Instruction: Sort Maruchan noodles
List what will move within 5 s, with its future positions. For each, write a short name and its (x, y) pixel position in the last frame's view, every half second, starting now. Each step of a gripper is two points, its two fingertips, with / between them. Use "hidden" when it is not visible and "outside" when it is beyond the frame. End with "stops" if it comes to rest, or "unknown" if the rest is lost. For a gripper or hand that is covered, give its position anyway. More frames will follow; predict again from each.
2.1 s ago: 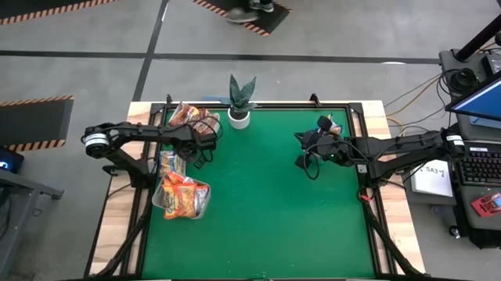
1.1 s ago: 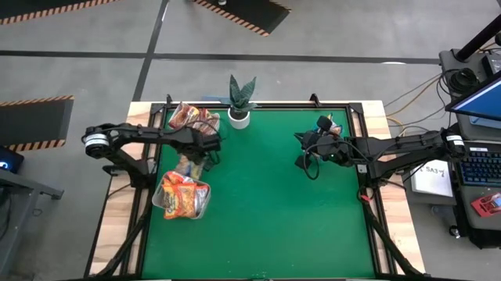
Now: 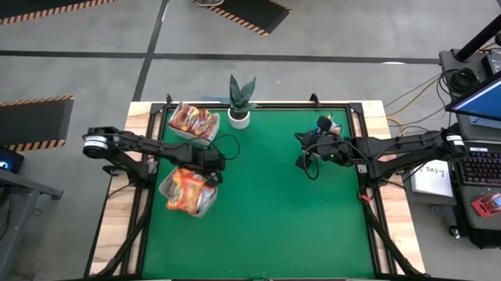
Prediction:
blue and yellow snack bag: (199, 164) (211, 161) (222, 159) (235, 162) (248, 166) (253, 170) (254, 173) stops
robot's left gripper: (208, 167)/(209, 168) (242, 163)/(242, 165) (232, 160)/(233, 161) (263, 171)/(263, 173) (243, 171)/(243, 173) (243, 170)/(243, 172) (247, 172)/(247, 174) (246, 177)/(246, 179) (241, 177)/(241, 179) stops
robot's right gripper: (295, 134)/(295, 134) (295, 134)/(295, 134) (295, 134)/(295, 134) (293, 148)/(293, 148) (301, 180)/(301, 179) (299, 188)/(301, 186) (290, 188)/(299, 182) (271, 188)/(281, 179) (264, 178)/(273, 170) (260, 176)/(269, 169) (254, 175)/(263, 168)

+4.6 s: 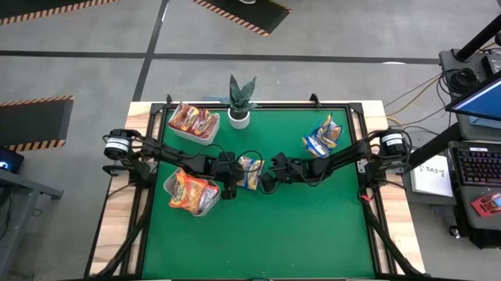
blue and yellow snack bag: (250, 173) (250, 173) (250, 172) (249, 172) (248, 172) (247, 171) (253, 159) (293, 136) (322, 124) (322, 130) (319, 133)
robot's left gripper: (238, 178)/(238, 180) (239, 178)/(239, 180) (240, 178)/(240, 179) (241, 178)/(241, 179) (241, 178)/(241, 179) (240, 177)/(240, 179) (238, 169)/(238, 171) stops
robot's right gripper: (258, 176)/(268, 169) (254, 174)/(263, 167) (253, 172)/(262, 165) (248, 175)/(254, 168) (249, 172)/(251, 169) (249, 170)/(250, 169) (254, 160)/(254, 159) (293, 131)/(294, 130) (324, 126)/(325, 125) (319, 134)/(320, 133) (316, 141)/(320, 136)

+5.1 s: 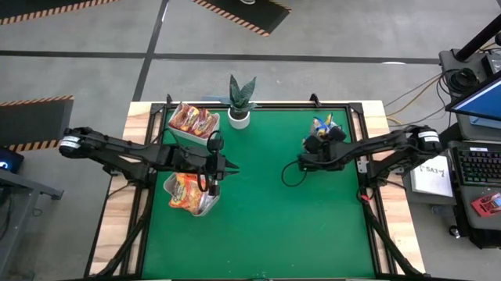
robot's left gripper: (239, 169)/(239, 171) (239, 169)/(239, 171) (239, 169)/(239, 171) (239, 169)/(239, 171) (221, 164)/(221, 166) (203, 152)/(204, 154) (194, 149)/(194, 151) (191, 146)/(192, 148) (195, 151)/(196, 153) stops
robot's right gripper: (316, 141)/(321, 136) (315, 140)/(323, 134) (320, 120)/(325, 118) (318, 125)/(318, 125) (319, 122)/(319, 122) (309, 134)/(309, 134) (316, 143)/(316, 143) (318, 147)/(318, 147) (318, 144)/(318, 144) stops

